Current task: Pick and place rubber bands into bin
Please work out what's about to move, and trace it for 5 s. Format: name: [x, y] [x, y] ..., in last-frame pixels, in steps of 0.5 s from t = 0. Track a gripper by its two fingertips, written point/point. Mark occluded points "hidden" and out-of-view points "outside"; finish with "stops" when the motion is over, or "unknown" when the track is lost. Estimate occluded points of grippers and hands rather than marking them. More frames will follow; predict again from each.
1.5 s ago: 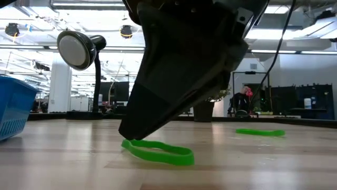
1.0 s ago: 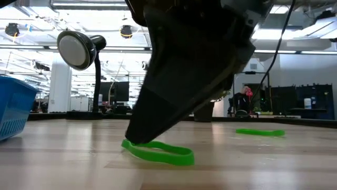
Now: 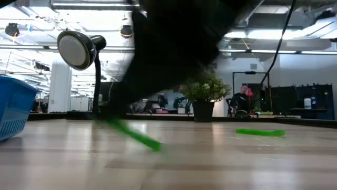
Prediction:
green rubber band: [129, 134] [95, 96] [61, 58] [34, 27] hidden hidden hidden hidden hidden hidden hidden
robot's left gripper: outside outside [19, 37]/[15, 36] [20, 37]/[17, 36] [21, 36]/[18, 35] [21, 36]/[18, 35] [30, 32]/[28, 31] [31, 34]/[29, 34] [32, 34]/[30, 33] [34, 33]/[32, 33] [37, 32]/[35, 31]
robot's right gripper: [111, 129]/[111, 129] outside outside [11, 19]/[12, 19] outside outside [174, 13]/[175, 20] outside [258, 10]/[252, 19] [274, 94]/[273, 97] [270, 131]/[268, 130]

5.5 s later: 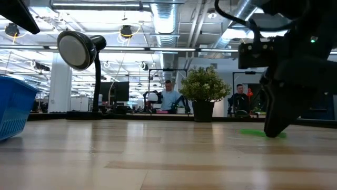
green rubber band: [263, 134] [261, 132] [219, 114] hidden hidden hidden hidden hidden hidden hidden hidden
robot's left gripper: [36, 32]/[35, 31] [36, 32]/[35, 31] [36, 32]/[35, 31] [43, 27]/[42, 27] [50, 22]/[50, 22] [44, 20]/[44, 19] [42, 19]/[42, 19] [47, 8]/[46, 8] outside [64, 17]/[62, 14] [93, 10]/[92, 7]
robot's right gripper: [267, 132]/[265, 129] [260, 131]/[259, 130] [227, 110]/[227, 110] outside outside outside outside outside outside outside outside

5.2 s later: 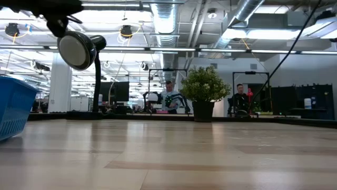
robot's left gripper: [85, 7]/[84, 4] [72, 14]/[71, 11] [79, 8]/[79, 6] [75, 12]/[74, 10] [74, 8]/[74, 6] outside [79, 7]/[78, 5] [85, 21]/[84, 19] [86, 30]/[85, 28] [86, 41]/[85, 39] [86, 41]/[85, 40]
robot's right gripper: outside outside outside [273, 1]/[266, 8] [281, 0]/[274, 7] [283, 2]/[276, 9] [282, 1]/[275, 7] [274, 17]/[268, 22] [274, 20]/[268, 25] [270, 37]/[265, 42] [270, 40]/[265, 45]

